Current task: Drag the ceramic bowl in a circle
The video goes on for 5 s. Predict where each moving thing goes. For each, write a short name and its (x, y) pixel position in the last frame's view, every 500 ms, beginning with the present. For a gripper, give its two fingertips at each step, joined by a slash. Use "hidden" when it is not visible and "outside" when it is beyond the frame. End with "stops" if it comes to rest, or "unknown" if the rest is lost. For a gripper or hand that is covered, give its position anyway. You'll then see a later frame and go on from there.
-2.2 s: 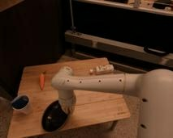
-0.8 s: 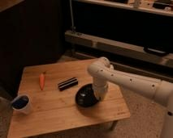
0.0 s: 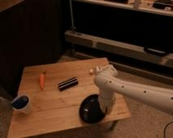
black ceramic bowl: (93, 109) (88, 126) (72, 128) (63, 125) (66, 112) (75, 99) (91, 96) (102, 106) (96, 122) (77, 130) (68, 124)
robot's right gripper: (106, 112)/(105, 112) (102, 128)/(101, 127) (85, 135)/(84, 135) (76, 124)/(74, 124) (79, 109)/(78, 109) (85, 99)/(84, 98) (104, 99)/(102, 98) (118, 108)/(116, 108) (110, 127)/(109, 126) (93, 135)/(91, 135) (78, 122)/(76, 122)

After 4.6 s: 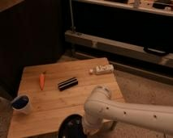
black ceramic bowl: (73, 132) (66, 122) (65, 112) (71, 102) (81, 96) (92, 95) (90, 106) (79, 117) (66, 123) (61, 116) (65, 104)
robot's right gripper: (88, 132)/(87, 132) (76, 120)/(75, 120) (78, 110)/(77, 110) (85, 102)/(84, 102) (94, 99)/(93, 98) (106, 99)/(105, 99) (103, 110)/(102, 109) (96, 126)/(94, 126) (78, 122)/(77, 122) (74, 113)/(73, 113) (76, 103)/(75, 103)

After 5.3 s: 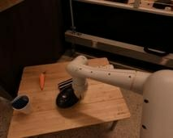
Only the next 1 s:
black ceramic bowl: (68, 97) (85, 92) (94, 95)
robot's right gripper: (82, 98)/(81, 98) (98, 96)/(97, 95) (104, 103)/(103, 103)

